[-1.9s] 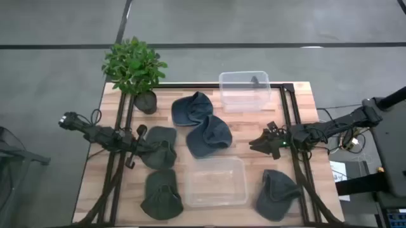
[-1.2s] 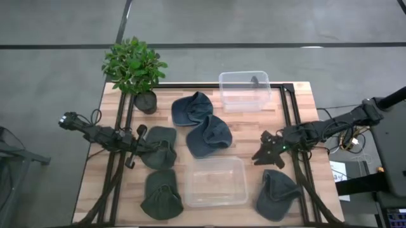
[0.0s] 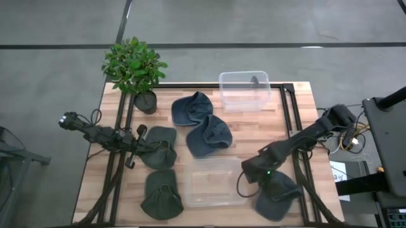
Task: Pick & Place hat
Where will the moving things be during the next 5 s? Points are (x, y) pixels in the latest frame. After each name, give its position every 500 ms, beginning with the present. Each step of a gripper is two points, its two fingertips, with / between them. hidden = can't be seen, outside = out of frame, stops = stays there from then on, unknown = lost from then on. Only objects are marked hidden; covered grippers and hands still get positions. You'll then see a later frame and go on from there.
blue baseball cap: (277, 195) (278, 196) (283, 199) (277, 200) (260, 194) (238, 186) (216, 177) (213, 178) stops
robot's left gripper: (156, 152)/(156, 152) (156, 152)/(156, 152) (156, 152)/(156, 152) (156, 152)/(156, 152) (156, 152)/(156, 152) (156, 152)/(156, 152) (155, 150)/(155, 150) (150, 145)/(150, 145) (149, 141)/(149, 141) (147, 123)/(147, 123) (154, 129)/(154, 129)
robot's right gripper: (263, 195)/(260, 189) (266, 193)/(264, 190) (272, 192)/(272, 192) (273, 191)/(273, 191) (244, 166)/(244, 166) (211, 160)/(211, 160) (207, 163)/(207, 163) (208, 164)/(208, 162) (210, 168)/(209, 162) (208, 160)/(207, 153) (204, 156)/(203, 149)

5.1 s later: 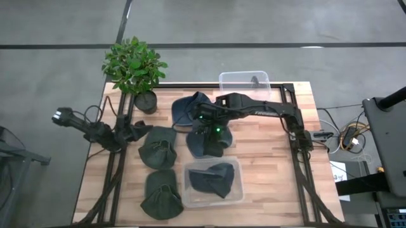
blue baseball cap: (213, 180) (213, 180) (213, 180) (213, 180) (212, 183) (212, 194) (213, 197) stops
clear plastic bin: (213, 182) (213, 182) (213, 182) (214, 183) (214, 183) (211, 194) (210, 197) stops
robot's left gripper: (155, 130)/(155, 130) (158, 129)/(158, 129) (158, 128)/(158, 128) (158, 128)/(158, 128) (158, 128)/(158, 128) (158, 128)/(158, 128) (158, 128)/(158, 128) (158, 128)/(158, 128) (163, 135)/(163, 135) (167, 138)/(167, 141) (177, 134)/(179, 137)
robot's right gripper: (204, 155)/(204, 148) (205, 164)/(204, 156) (206, 177)/(207, 169) (208, 179)/(209, 171) (211, 176)/(211, 173) (213, 182)/(213, 182) (211, 187)/(212, 183) (204, 188)/(205, 181) (187, 164)/(189, 156) (181, 161)/(184, 150) (184, 158)/(187, 147)

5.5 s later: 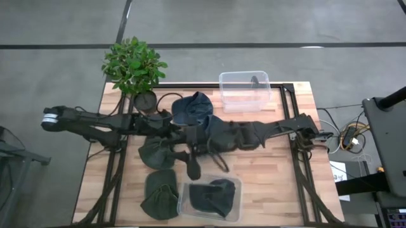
blue baseball cap: (209, 136) (209, 136) (209, 136) (211, 136) (212, 136) (212, 136) (212, 136) (213, 126) (210, 122) (205, 126) (204, 143)
robot's left gripper: (181, 128)/(184, 132) (181, 127)/(184, 131) (187, 129)/(190, 133) (196, 128)/(198, 133) (193, 123)/(196, 128) (193, 130)/(195, 134) (195, 133)/(195, 133) (194, 126)/(194, 126) (186, 102)/(186, 102) (179, 112)/(179, 112) (178, 146)/(178, 146)
robot's right gripper: (165, 154)/(165, 144) (190, 135)/(189, 128) (223, 127)/(223, 121) (225, 129)/(225, 123) (226, 128)/(225, 123) (226, 128)/(226, 122) (226, 128)/(225, 122) (226, 128)/(225, 124) (237, 125)/(235, 119) (253, 120)/(249, 114) (255, 115)/(252, 109)

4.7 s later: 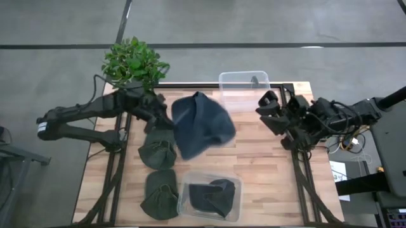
blue baseball cap: (203, 128) (205, 154) (208, 179) (210, 191) (211, 193) (213, 195) stops
robot's left gripper: (177, 128)/(177, 128) (180, 158)/(180, 159) (188, 170)/(188, 170) (191, 177)/(191, 178) (193, 182)/(193, 183) (196, 170)/(194, 177) (198, 137)/(198, 145) (184, 124)/(184, 131) (182, 124)/(182, 130) (185, 122)/(186, 128) (187, 118)/(188, 121)
robot's right gripper: (261, 117)/(257, 111) (250, 116)/(247, 110) (242, 120)/(240, 114) (242, 120)/(240, 115) (242, 121)/(239, 115) (241, 121)/(239, 115) (240, 121)/(238, 116) (239, 123)/(237, 117) (238, 122)/(236, 117) (238, 120)/(236, 115) (237, 119)/(236, 114)

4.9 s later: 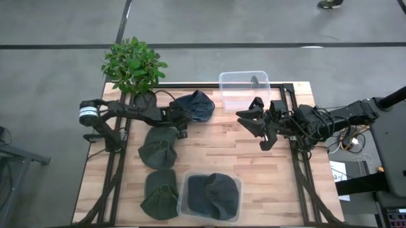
blue baseball cap: (194, 107) (194, 103) (197, 100) (201, 112) (207, 143) (212, 163) (216, 176) (215, 194) (214, 198) stops
robot's left gripper: (187, 117)/(188, 122) (187, 114)/(187, 114) (183, 104)/(183, 105) (183, 116)/(183, 117) (182, 158)/(182, 158) (192, 179)/(192, 179) (200, 190)/(200, 190) (198, 204)/(198, 209) (196, 206)/(196, 217) (181, 165)/(184, 176) (167, 138)/(172, 148)
robot's right gripper: (237, 119)/(236, 114) (237, 119)/(236, 114) (238, 119)/(236, 114) (239, 117)/(238, 111) (238, 115)/(237, 110) (234, 115)/(234, 110) (233, 117)/(233, 113) (233, 118)/(233, 113) (232, 123)/(232, 118) (235, 137)/(233, 132) (237, 143)/(235, 138)

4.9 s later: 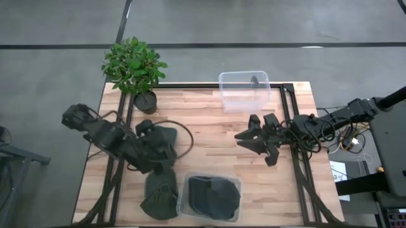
robot's left gripper: (169, 141)/(173, 151) (161, 130)/(165, 139) (169, 132)/(167, 142) (178, 135)/(173, 142) (180, 137)/(175, 143) (177, 139)/(177, 140) (173, 134)/(173, 134) (176, 139)/(176, 140) (178, 137)/(175, 141) (171, 136)/(170, 142) (169, 127)/(170, 132)
robot's right gripper: (237, 143)/(235, 138) (235, 141)/(233, 136) (227, 143)/(226, 139) (217, 149)/(217, 145) (213, 151)/(213, 147) (213, 151)/(213, 147) (213, 150)/(213, 147) (213, 150)/(213, 146) (213, 150)/(213, 146) (214, 148)/(213, 145) (210, 133)/(211, 131)

